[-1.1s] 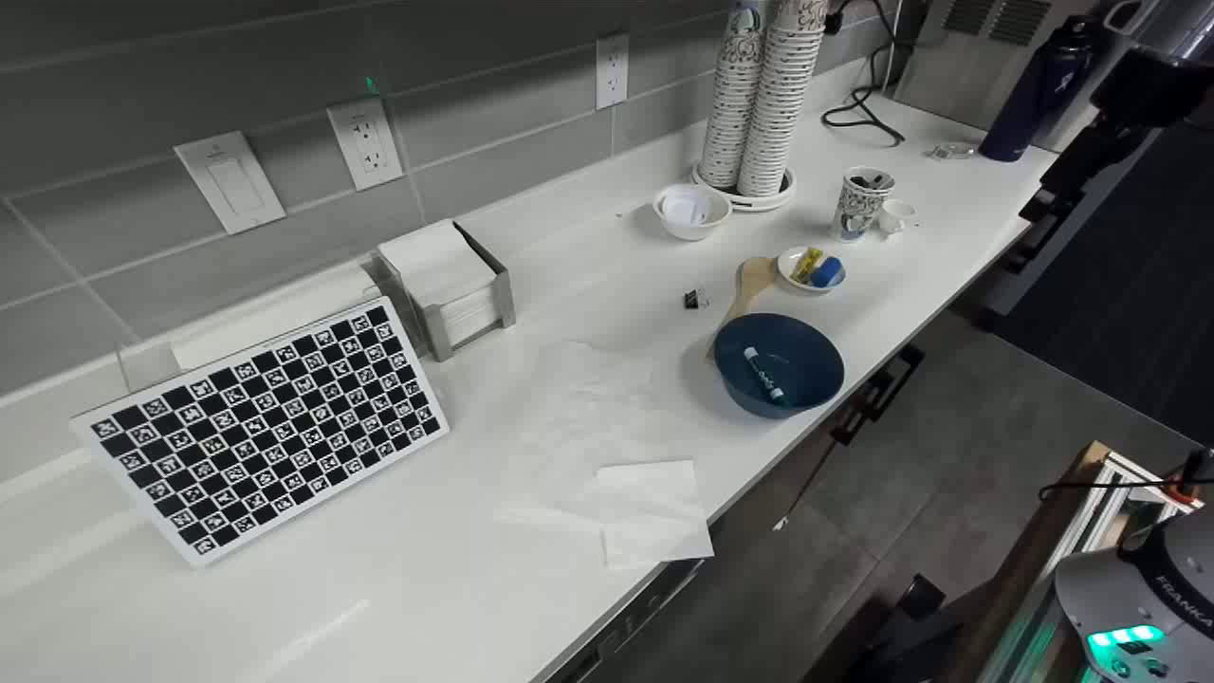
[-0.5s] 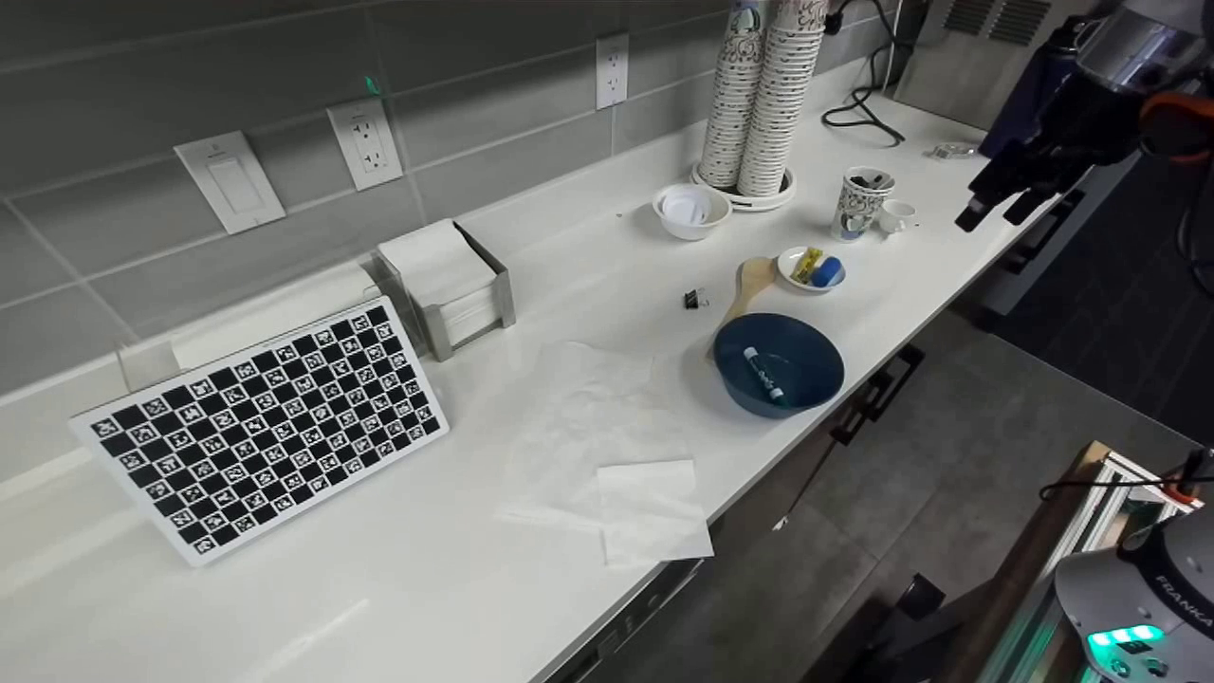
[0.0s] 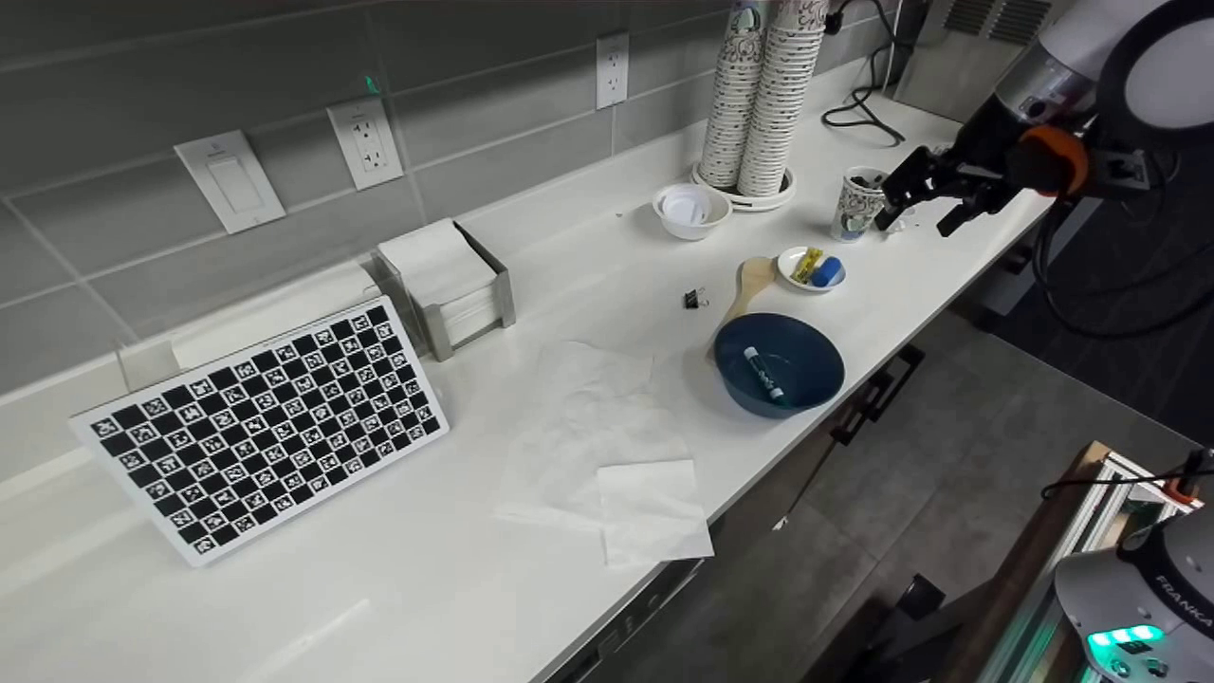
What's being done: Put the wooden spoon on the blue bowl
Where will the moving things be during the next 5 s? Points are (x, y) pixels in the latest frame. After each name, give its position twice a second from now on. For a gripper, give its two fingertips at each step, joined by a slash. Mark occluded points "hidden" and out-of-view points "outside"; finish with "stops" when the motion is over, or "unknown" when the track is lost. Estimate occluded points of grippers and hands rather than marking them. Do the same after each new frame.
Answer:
wooden spoon: (740, 304) (740, 304) (740, 304) (740, 304) (740, 304) (740, 304) (740, 304) (740, 304) (732, 307) (724, 303) (718, 275)
gripper: (939, 229)/(882, 224) (918, 259)/(852, 249) (863, 284)/(799, 267) (847, 294)/(786, 277) (795, 299)/(742, 282) (778, 301)/(734, 288) (780, 304)/(733, 291) (769, 316)/(731, 307) (744, 311)/(721, 307) (727, 304)/(715, 302) (716, 281)/(704, 278)

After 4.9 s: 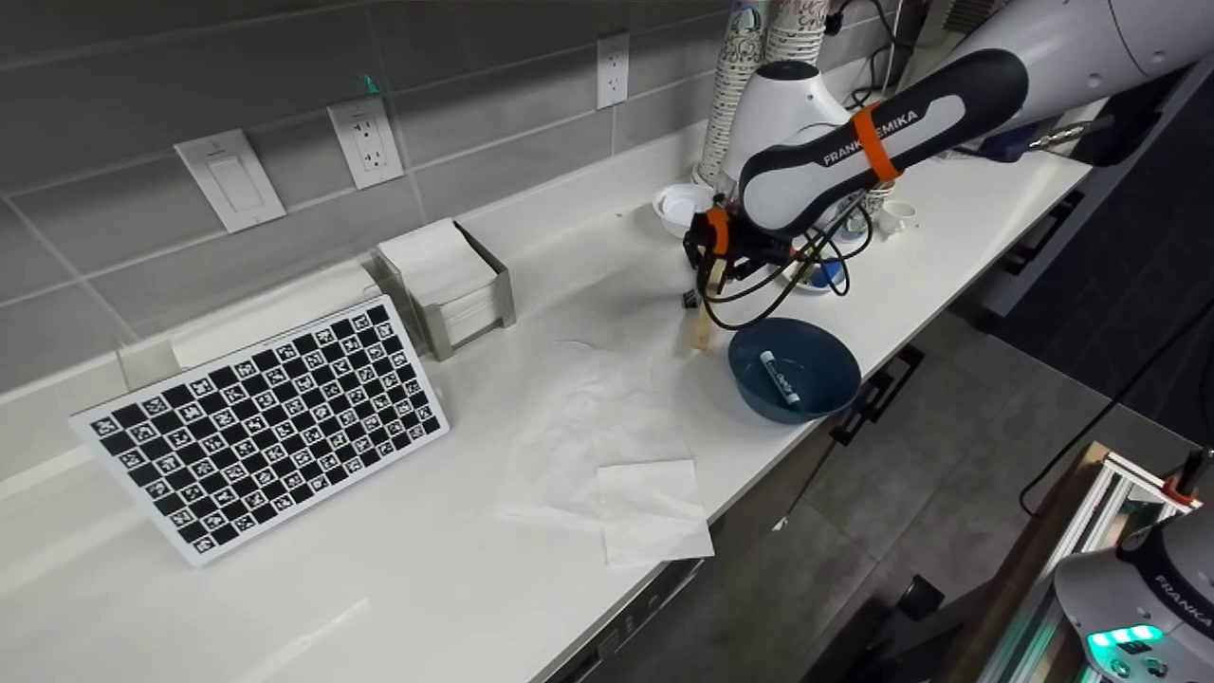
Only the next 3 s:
wooden spoon: (717, 286) (722, 244) (758, 292) (797, 348) (805, 360) stops
gripper: (718, 289)/(706, 286) (726, 250)/(714, 245) (789, 276)/(774, 270) (811, 339)/(796, 332) (814, 358)/(798, 352) (825, 348)/(779, 330) (922, 278)/(852, 268)

